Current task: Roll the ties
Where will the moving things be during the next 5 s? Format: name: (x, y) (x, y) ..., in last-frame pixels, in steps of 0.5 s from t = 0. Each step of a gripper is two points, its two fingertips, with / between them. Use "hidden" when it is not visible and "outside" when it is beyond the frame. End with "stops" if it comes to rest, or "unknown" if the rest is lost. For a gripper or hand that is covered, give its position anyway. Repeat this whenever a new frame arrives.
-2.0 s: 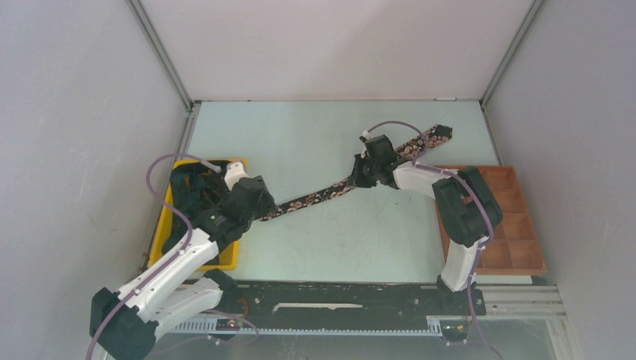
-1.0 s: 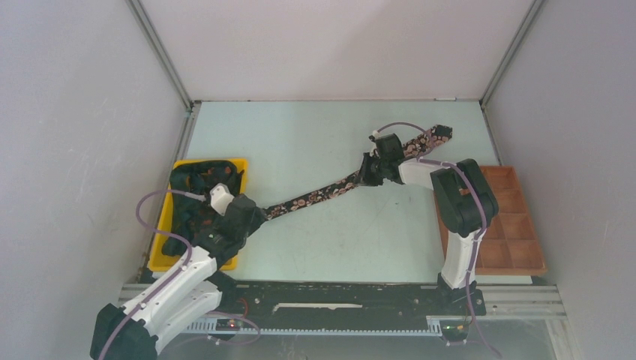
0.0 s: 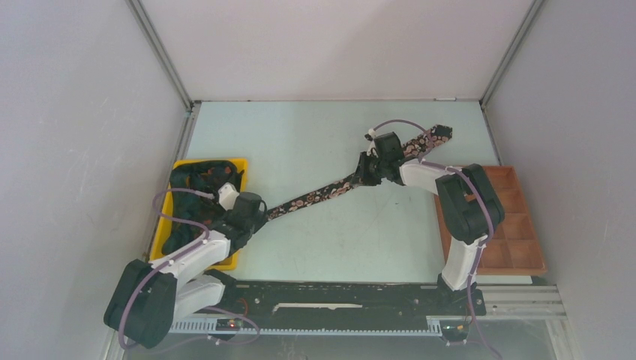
robot's right gripper: (351, 183)/(352, 183) (342, 185)/(343, 185) (297, 198)/(297, 198) (276, 205)/(276, 205) (273, 215)/(273, 215) (270, 215)/(270, 215) (273, 207)/(273, 207) (269, 218)/(269, 218) (272, 222)/(272, 222) (270, 221)/(270, 221) (272, 216)/(272, 216)

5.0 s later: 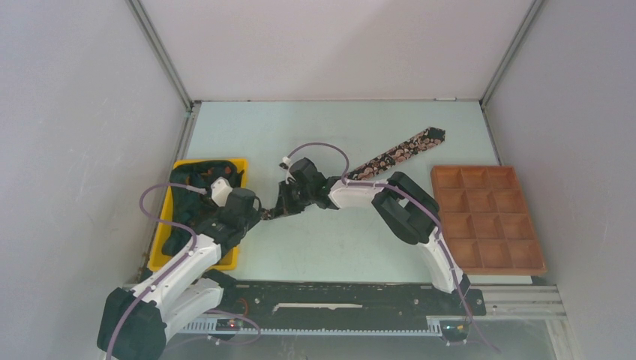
robot's left gripper: (255, 212)/(255, 212) (255, 212)/(255, 212) (254, 213)/(254, 213) (254, 212)/(254, 212) (254, 213)/(254, 213) (254, 211)/(254, 211) (254, 211)/(254, 211) (255, 209)/(255, 209) (255, 210)/(255, 210) (262, 205)/(262, 205) (273, 202)/(273, 202)
robot's right gripper: (273, 217)/(273, 217) (264, 217)/(264, 217) (269, 216)/(269, 216) (267, 223)/(267, 223) (267, 226)/(267, 226) (270, 227)/(270, 227) (269, 215)/(269, 215) (266, 218)/(266, 218) (263, 219)/(263, 219) (276, 215)/(276, 215) (298, 204)/(298, 204)

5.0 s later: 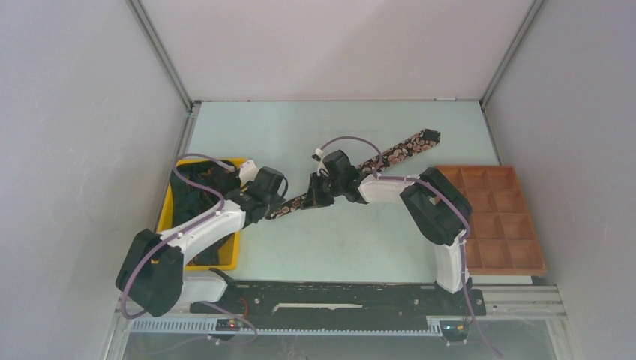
robot's left gripper: (276, 201)/(276, 201) (286, 200)/(286, 200) (281, 198)/(292, 191) (260, 208)/(270, 202) (259, 215)/(269, 209) (262, 213)/(271, 207) (263, 212)/(272, 206) (263, 213)/(272, 207) (264, 211)/(273, 205) (268, 214)/(277, 208) (272, 212)/(276, 210)
robot's right gripper: (302, 207)/(302, 207) (308, 207)/(308, 207) (305, 203)/(305, 203) (288, 199)/(288, 199) (278, 205)/(278, 205) (284, 207)/(284, 207) (283, 206)/(283, 206) (280, 201)/(280, 201) (286, 208)/(286, 208) stops

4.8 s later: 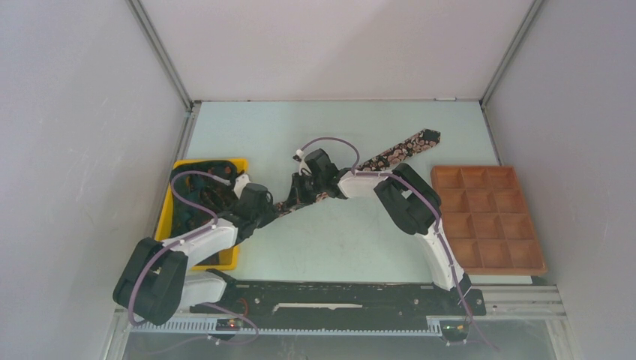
dark floral tie: (362, 175) (359, 176) (357, 177) (355, 178) (352, 178) stops
robot's left gripper: (269, 215)/(277, 210) (275, 210)/(275, 210) (269, 211)/(269, 211) (264, 214)/(264, 214) (265, 209)/(265, 209) (267, 204)/(267, 204) (272, 203)/(272, 203) (277, 203)/(277, 203) (280, 204)/(280, 204) (281, 206)/(288, 203) (278, 201)/(293, 195)
robot's right gripper: (286, 207)/(286, 207) (286, 207)/(286, 207) (283, 205)/(284, 205) (277, 208)/(278, 208) (276, 212)/(277, 212) (271, 213)/(272, 213) (271, 214)/(271, 214) (277, 213)/(277, 213) (294, 208)/(295, 208) (297, 205)/(297, 205) (297, 203)/(298, 203)

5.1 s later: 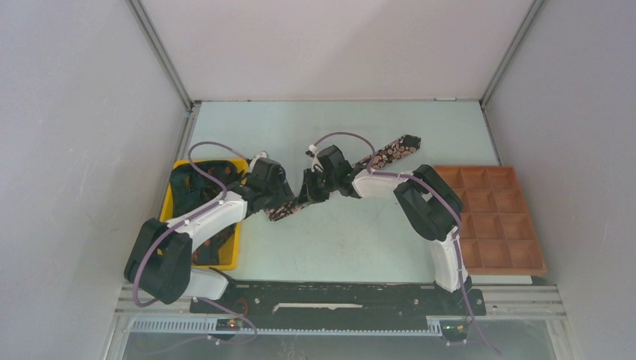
robot's left gripper: (279, 202)/(293, 195) (267, 198)/(275, 195) (266, 197)/(269, 196) (272, 203)/(273, 202) (276, 204)/(276, 203) (264, 200)/(270, 199) (249, 206)/(261, 201) (249, 215)/(263, 209) (253, 215)/(266, 209) (258, 214)/(273, 206) (264, 211)/(277, 203)
robot's right gripper: (297, 203)/(298, 203) (289, 207)/(291, 207) (283, 225)/(284, 224) (281, 223)/(281, 222) (279, 221)/(280, 220) (282, 222)/(283, 222) (281, 199)/(281, 199) (279, 203)/(280, 203) (283, 203)/(283, 203) (288, 203)/(289, 203) (288, 204)/(289, 204)

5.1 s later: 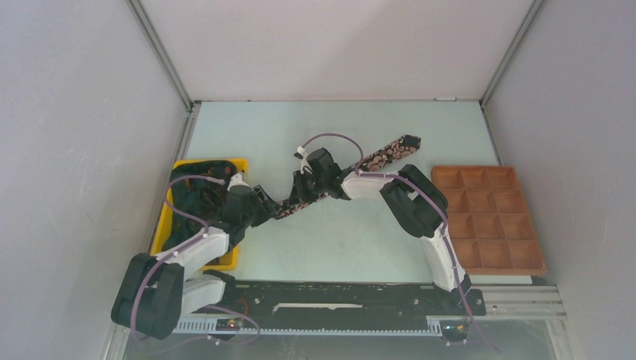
dark floral tie: (350, 178) (350, 178) (350, 178) (344, 180) (340, 182) (339, 182) stops
robot's left gripper: (267, 212)/(279, 205) (272, 211)/(278, 207) (276, 209)/(276, 209) (269, 207)/(269, 207) (265, 212)/(265, 212) (266, 211)/(266, 211) (266, 208)/(266, 208) (272, 209)/(272, 209) (278, 211)/(278, 211) (278, 212)/(279, 212) (276, 211)/(287, 207)
robot's right gripper: (288, 204)/(289, 204) (289, 204)/(289, 204) (288, 204)/(288, 204) (283, 206)/(285, 206) (278, 207)/(280, 207) (277, 208)/(279, 208) (275, 214)/(277, 214) (273, 217)/(275, 217) (279, 218)/(281, 218) (292, 209)/(293, 208) (297, 206)/(298, 206)

